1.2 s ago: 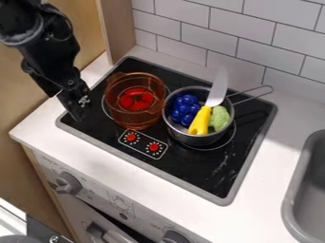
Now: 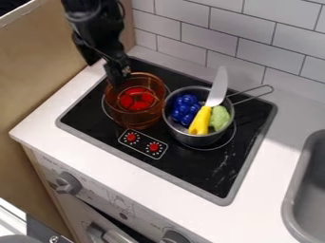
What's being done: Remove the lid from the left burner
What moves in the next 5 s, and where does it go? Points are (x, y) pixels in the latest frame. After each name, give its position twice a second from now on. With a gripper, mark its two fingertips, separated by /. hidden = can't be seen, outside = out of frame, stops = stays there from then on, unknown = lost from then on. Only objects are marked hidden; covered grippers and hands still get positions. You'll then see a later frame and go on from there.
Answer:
black robot gripper: (90, 64)/(116, 85) (83, 73)/(110, 93) (76, 82)/(105, 101) (79, 80)/(110, 98) (86, 75)/(119, 91) (85, 81)/(120, 94) (85, 102)/(121, 112) (96, 91)/(129, 102) (99, 91)/(132, 102) (100, 94)/(133, 105) (101, 98)/(135, 108)

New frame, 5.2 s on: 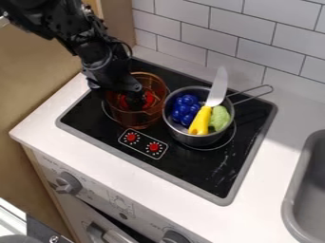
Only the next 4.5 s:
transparent orange pot: (137, 99) (123, 101) (110, 102) (102, 105) (98, 108) (93, 111) (91, 114) (90, 118) (92, 122) (91, 122)
black robot gripper: (102, 99)/(136, 110) (90, 102)/(113, 109) (79, 105)/(90, 109) (72, 108)/(78, 110) (69, 109)/(75, 112) (65, 111)/(71, 114) (64, 114)/(70, 117) (66, 118)/(72, 121) (60, 121)/(76, 128) (49, 117)/(81, 131)

